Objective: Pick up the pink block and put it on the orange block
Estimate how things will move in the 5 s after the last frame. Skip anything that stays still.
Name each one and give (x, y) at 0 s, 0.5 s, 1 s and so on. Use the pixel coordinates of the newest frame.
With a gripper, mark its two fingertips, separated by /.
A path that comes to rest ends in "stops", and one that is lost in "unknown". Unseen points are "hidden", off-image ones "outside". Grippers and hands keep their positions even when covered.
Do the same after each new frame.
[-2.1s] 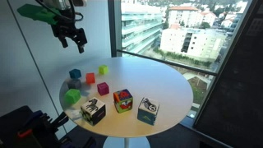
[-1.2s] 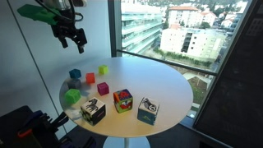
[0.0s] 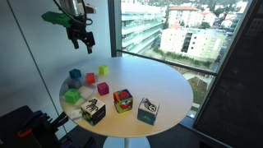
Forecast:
gripper: (90, 54)/(78, 49) (98, 58)/(87, 55) (99, 67)/(88, 64) (100, 70)/(90, 66) (100, 72)/(90, 68) (104, 79)/(95, 74) (106, 83)/(98, 78) (108, 86)/(100, 81) (108, 89)/(100, 83) (107, 90)/(101, 86) (106, 88)/(102, 85)

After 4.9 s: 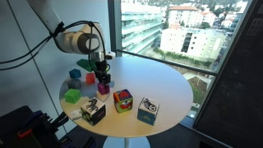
pink block: (104, 88) (101, 82) (98, 76) (93, 73) (90, 72) (88, 72) (87, 72) (88, 72) (88, 72) (88, 71) (88, 70)
gripper: (106, 88)/(102, 85) (105, 83)/(100, 80) (100, 76)/(95, 74) (97, 72)/(91, 70) (93, 71)/(87, 70) (91, 71)/(85, 70) (91, 71)/(85, 70) (91, 71)/(85, 70) (91, 71)/(85, 70) (91, 70)/(85, 69) (91, 69)/(85, 68)

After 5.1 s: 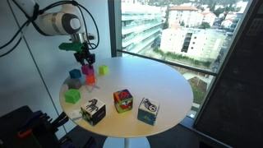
gripper: (91, 69)/(85, 68) (93, 69)/(87, 69) (93, 71)/(87, 70) (95, 68)/(85, 67) (95, 66)/(85, 65) (97, 63)/(88, 61) (100, 61)/(91, 59) (102, 61)/(93, 59) (99, 61)/(90, 59) (93, 57)/(83, 54) (89, 48)/(79, 46)

